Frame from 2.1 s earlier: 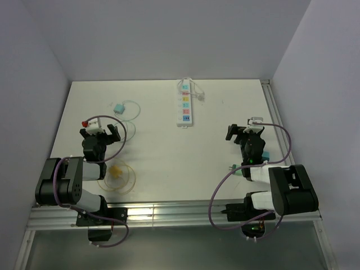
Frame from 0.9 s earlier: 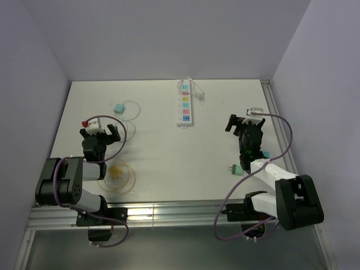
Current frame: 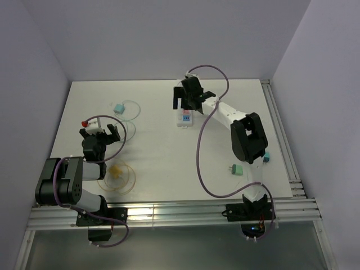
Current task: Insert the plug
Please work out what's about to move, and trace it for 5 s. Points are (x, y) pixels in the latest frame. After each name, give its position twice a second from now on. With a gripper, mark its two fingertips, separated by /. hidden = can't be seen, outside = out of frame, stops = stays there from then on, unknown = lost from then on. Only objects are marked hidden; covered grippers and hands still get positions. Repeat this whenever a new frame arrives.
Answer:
white power strip: (184, 103) (184, 104) (183, 106) (182, 108) (181, 122) (182, 128) stops
green plug adapter: (237, 170) (237, 170) (237, 170) (237, 170) (237, 170) (237, 170) (237, 170) (237, 170) (236, 168) (225, 154) (199, 123)
robot's left gripper: (98, 129)/(116, 126) (98, 129)/(116, 126) (98, 129)/(116, 126) (98, 129)/(116, 126) (98, 129)/(116, 126) (96, 119)/(115, 114) (120, 116)/(130, 107) (130, 121)/(140, 117) (136, 124)/(146, 121) (140, 121)/(149, 121) (145, 125)/(152, 126)
robot's right gripper: (176, 106)/(193, 106) (177, 114)/(192, 114) (173, 118)/(189, 117) (174, 125)/(189, 123) (174, 148)/(191, 144) (191, 132)/(210, 135) (228, 153)/(240, 166) (233, 160)/(237, 176) (238, 160)/(241, 175) (232, 160)/(232, 160) (227, 150)/(230, 155)

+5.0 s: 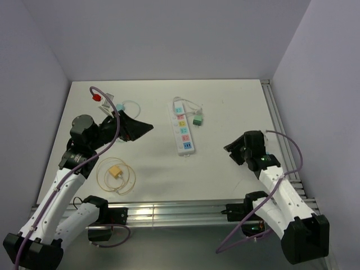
green plug adapter: (197, 120) (197, 120) (197, 120) (198, 121) (200, 128) (181, 134) (173, 137) (166, 138) (167, 148) (168, 159) (170, 167)
robot's left gripper: (144, 125)/(152, 126) (144, 127)/(152, 127) (144, 129)/(152, 129) (144, 129)/(152, 129) (146, 133)/(154, 133) (159, 140)/(169, 143) (159, 138)/(169, 144) (163, 141)/(169, 145) (162, 147)/(165, 149) (165, 160)/(167, 162) (170, 167)/(169, 170)
robot's right gripper: (225, 148)/(230, 155) (195, 114)/(209, 121) (193, 118)/(206, 121) (195, 122)/(204, 123) (196, 128)/(204, 130) (176, 131)/(182, 137) (165, 138)/(170, 146) (160, 139)/(165, 147) (158, 141)/(171, 148) (185, 150)/(205, 150) (171, 177)/(178, 168)

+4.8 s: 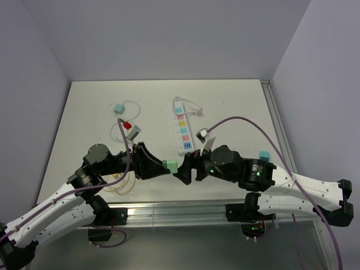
white power strip: (182, 128) (182, 128) (182, 128) (182, 128) (182, 128) (182, 128) (182, 128) (182, 128) (183, 127) (185, 125) (188, 123)
green plug adapter: (170, 166) (170, 168) (167, 167) (165, 167) (163, 164) (171, 135) (173, 120) (173, 116) (176, 113) (189, 110) (202, 106)
robot's left gripper: (169, 167)/(170, 169) (170, 169)/(169, 171) (168, 171)/(167, 173) (167, 171)/(166, 174) (162, 158)/(164, 166) (127, 148)/(137, 149) (124, 150)/(137, 150) (125, 148)/(138, 147) (127, 147)/(142, 146) stops
robot's right gripper: (173, 173)/(187, 165) (173, 173)/(177, 163) (166, 168)/(169, 160) (166, 171)/(168, 165) (163, 166)/(166, 162) (170, 133)/(175, 132) (172, 118)/(177, 117) (172, 110)/(177, 110) (171, 111)/(176, 111) (189, 103)/(193, 103) (200, 103)/(205, 104)

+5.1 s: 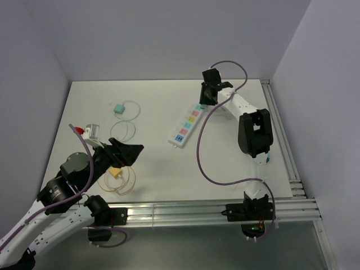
white power strip: (188, 123) (190, 122) (192, 122) (194, 122) (194, 121) (193, 120) (194, 123) (194, 135) (194, 147) (195, 155) (196, 156)
green plug adapter: (204, 105) (210, 108) (215, 111) (216, 105) (214, 119) (214, 117) (215, 119) (214, 122) (213, 125) (213, 129) (213, 133)
robot's left gripper: (128, 146)/(143, 145) (131, 146)/(145, 146) (140, 146)/(155, 145) (158, 129)/(177, 133) (177, 121)/(190, 134) (179, 121)/(190, 133) (180, 124)/(191, 135) (179, 129)/(191, 136) (182, 158)/(191, 159) (187, 167)/(196, 165) (188, 167)/(196, 165)
robot's right gripper: (202, 103)/(207, 104) (211, 105)/(216, 106) (214, 109)/(219, 110) (216, 102)/(220, 103) (212, 117)/(216, 118) (212, 114)/(217, 116) (214, 116)/(218, 118) (215, 120)/(219, 122) (212, 120)/(216, 122) (214, 125)/(218, 127) (212, 132)/(216, 134)

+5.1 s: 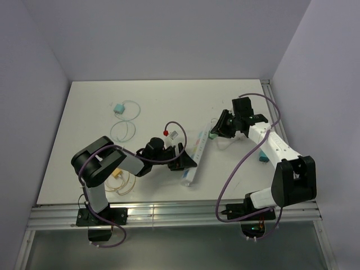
white power strip: (196, 156) (196, 156) (196, 156) (196, 156) (197, 156) (196, 155) (195, 154) (195, 154) (187, 145) (179, 138) (177, 137)
green plug adapter: (213, 134) (212, 134) (211, 132) (211, 131) (209, 131) (203, 129) (203, 129) (206, 130) (201, 125) (193, 120) (191, 120)
robot's left gripper: (188, 167)/(196, 165) (189, 168)/(198, 165) (189, 168)/(198, 165) (190, 168)/(198, 165) (191, 168)/(200, 165) (192, 169)/(200, 164) (192, 168)/(199, 163) (187, 167)/(197, 164) (176, 153)/(190, 153) (166, 147)/(181, 148) (164, 145)/(179, 146)
robot's right gripper: (212, 132)/(216, 134) (211, 131)/(215, 133) (211, 129)/(215, 132) (210, 128)/(214, 130) (209, 128)/(213, 131) (202, 128)/(206, 130) (200, 126)/(205, 128) (204, 109)/(222, 115) (238, 140)/(252, 152) (261, 145)/(271, 161) (260, 149)/(271, 164)

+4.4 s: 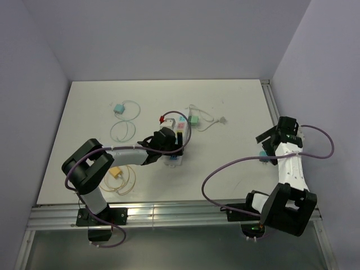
teal plug adapter: (264, 157) (264, 157) (264, 157) (262, 156) (246, 151) (230, 148) (216, 151) (211, 148) (203, 148) (198, 148) (187, 159)
robot's left gripper: (167, 148)/(182, 149) (164, 145)/(179, 146) (164, 145)/(179, 146) (164, 146)/(180, 147) (164, 146)/(179, 147) (160, 154)/(178, 158) (172, 159)/(185, 166) (195, 157)/(210, 169) (195, 149)/(209, 157) (197, 149)/(203, 151) (181, 155)/(184, 159)
robot's right gripper: (259, 143)/(270, 159) (261, 149)/(272, 165) (260, 150)/(270, 165) (261, 151)/(268, 161) (243, 144)/(252, 153) (224, 144)/(234, 150) (213, 147)/(218, 154) (209, 139)/(211, 149) (200, 140)/(203, 150) (195, 141)/(199, 150) (192, 147)/(202, 151)

